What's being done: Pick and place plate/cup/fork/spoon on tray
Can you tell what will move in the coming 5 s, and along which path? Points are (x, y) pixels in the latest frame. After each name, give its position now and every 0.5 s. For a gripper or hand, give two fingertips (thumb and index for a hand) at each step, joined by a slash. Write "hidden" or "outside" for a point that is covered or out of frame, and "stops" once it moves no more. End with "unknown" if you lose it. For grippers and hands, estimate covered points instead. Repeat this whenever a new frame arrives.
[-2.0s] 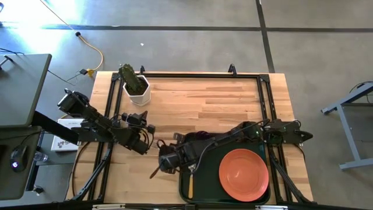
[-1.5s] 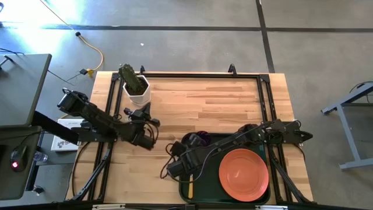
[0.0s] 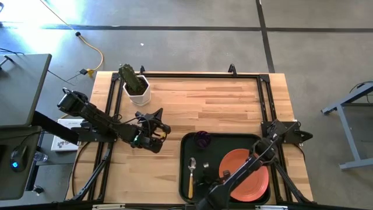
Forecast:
robot's right gripper: (208, 175)/(210, 174) (207, 173)/(209, 173) (207, 175)/(212, 173) (214, 177)/(220, 172) (209, 185)/(213, 178) (215, 183)/(215, 175) (216, 180)/(214, 173) (211, 187)/(209, 179) (211, 184)/(210, 176) (219, 194)/(217, 186) (210, 194)/(209, 186)

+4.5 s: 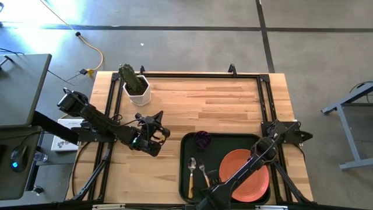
fork with orange handle: (206, 178) (201, 176) (199, 176) stops
robot's left gripper: (163, 112)/(163, 112) (163, 112)/(163, 112) (164, 113)/(164, 113) (162, 125)/(162, 125) (166, 140)/(166, 140) (173, 148)/(173, 148) (190, 128)/(190, 128) (184, 122)/(184, 122) (174, 112)/(174, 112) (158, 116)/(158, 116) (154, 111)/(154, 111)
robot's right gripper: (219, 194)/(217, 186) (210, 194)/(209, 186) (198, 190)/(196, 182) (190, 193)/(188, 186) (180, 193)/(180, 193) (188, 174)/(188, 174) (223, 132)/(223, 132) (243, 123)/(243, 123) (243, 125)/(243, 125) (241, 117)/(241, 117) (238, 111)/(238, 111)

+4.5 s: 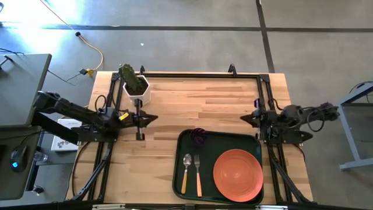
robot's left gripper: (158, 116)/(158, 116) (154, 111)/(154, 111) (148, 110)/(148, 110) (151, 112)/(151, 112) (150, 114)/(150, 114) (145, 107)/(145, 107) (147, 113)/(147, 113) (146, 117)/(146, 117) (147, 123)/(147, 123) (147, 120)/(147, 120) (147, 125)/(147, 125)
robot's right gripper: (241, 117)/(241, 117) (238, 111)/(238, 111) (241, 114)/(241, 114) (237, 118)/(237, 118) (237, 118)/(237, 118) (235, 121)/(235, 121) (237, 118)/(237, 118) (237, 113)/(237, 113) (240, 99)/(240, 99) (235, 118)/(235, 118) (234, 122)/(234, 122)

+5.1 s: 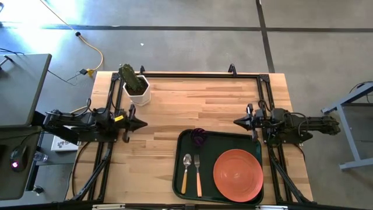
human hand: outside outside outside outside outside outside (1, 183)/(8, 171) (4, 170)/(9, 157) (5, 166)/(10, 154) stops

